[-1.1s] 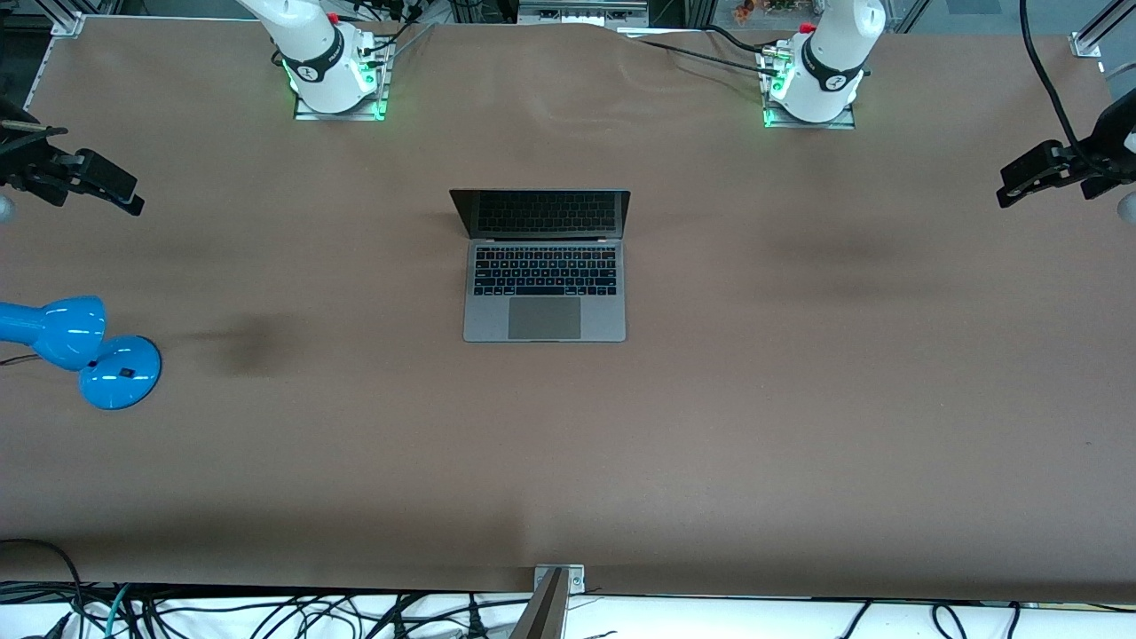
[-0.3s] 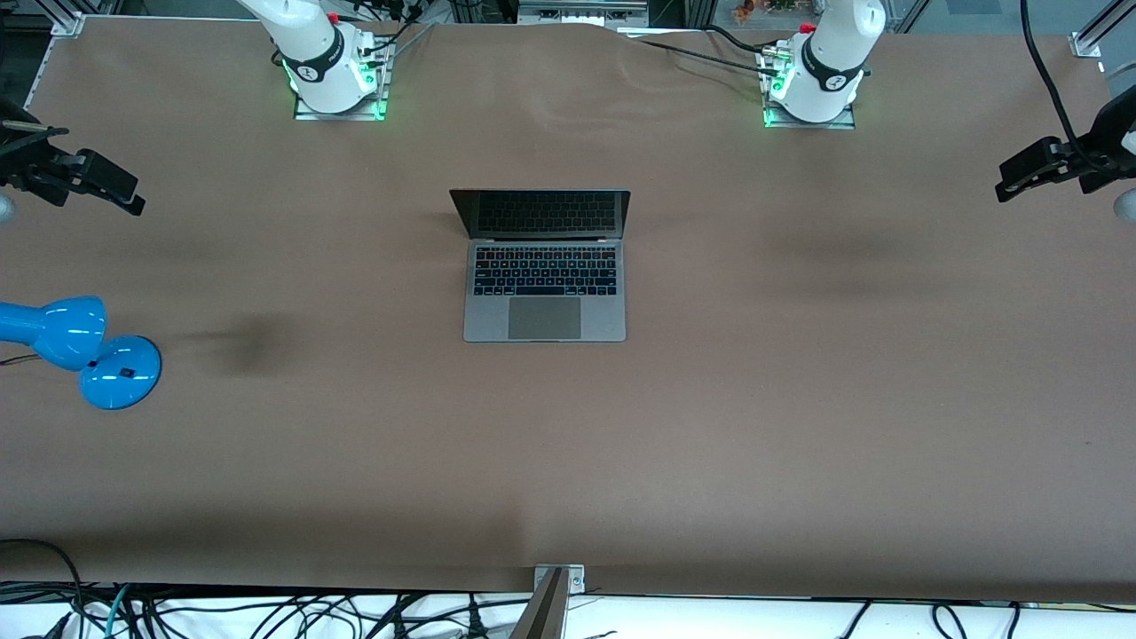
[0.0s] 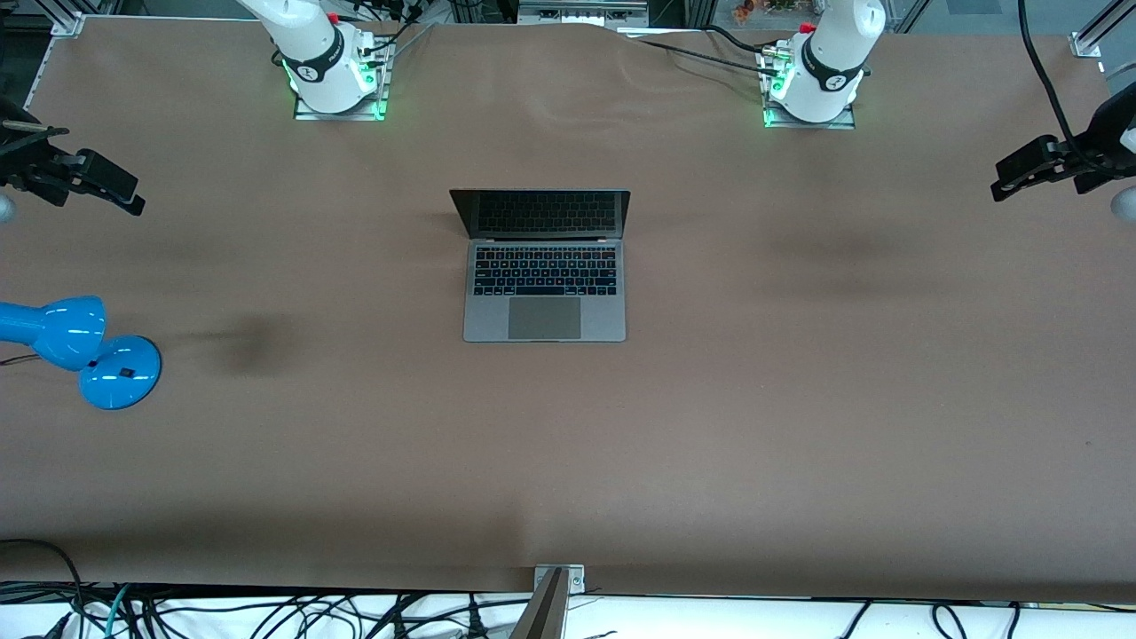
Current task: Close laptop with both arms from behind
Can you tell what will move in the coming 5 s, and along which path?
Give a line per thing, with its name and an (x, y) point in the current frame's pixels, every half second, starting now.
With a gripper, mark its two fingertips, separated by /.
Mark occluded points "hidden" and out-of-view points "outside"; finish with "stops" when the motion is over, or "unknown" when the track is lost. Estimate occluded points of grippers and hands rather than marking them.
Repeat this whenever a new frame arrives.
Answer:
robot's left gripper: (997, 193)/(1074, 185) (968, 192)/(1041, 188) (950, 187)/(1022, 186) (889, 189)/(961, 189) (782, 164)/(853, 159) (700, 151)/(764, 138) (655, 149)/(671, 146) (632, 150)/(632, 150) (609, 147)/(609, 147) (609, 175)/(609, 175) (609, 210)/(609, 210)
robot's right gripper: (67, 200)/(137, 209) (67, 200)/(138, 209) (68, 200)/(138, 209) (68, 200)/(138, 209) (161, 184)/(229, 183) (319, 171)/(380, 159) (419, 158)/(468, 153) (463, 158)/(477, 156) (484, 180)/(485, 180) (477, 208)/(477, 208) (476, 243)/(477, 243)

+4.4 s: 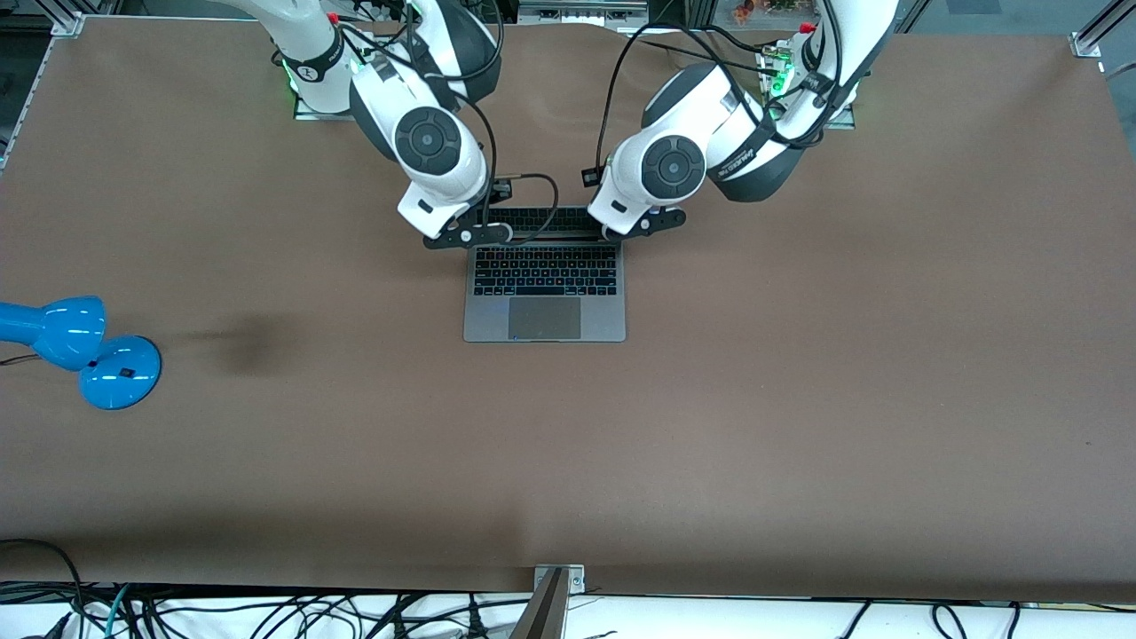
robot's left gripper: (609, 171)/(610, 171) (608, 204)/(609, 204) (613, 250)/(613, 250) (613, 287)/(613, 287) (609, 299)/(610, 299) (608, 305)/(608, 304) (608, 306)/(608, 306) (598, 319)/(626, 309) (617, 307)/(665, 289) (678, 276)/(735, 258) (739, 269)/(802, 258)
robot's right gripper: (477, 204)/(478, 204) (477, 237)/(477, 237) (469, 279)/(469, 279) (472, 314)/(472, 314) (474, 324)/(475, 324) (478, 327)/(479, 327) (483, 331)/(484, 331) (461, 344)/(477, 345) (335, 325)/(390, 331) (235, 315)/(296, 318) (76, 247)/(143, 258)

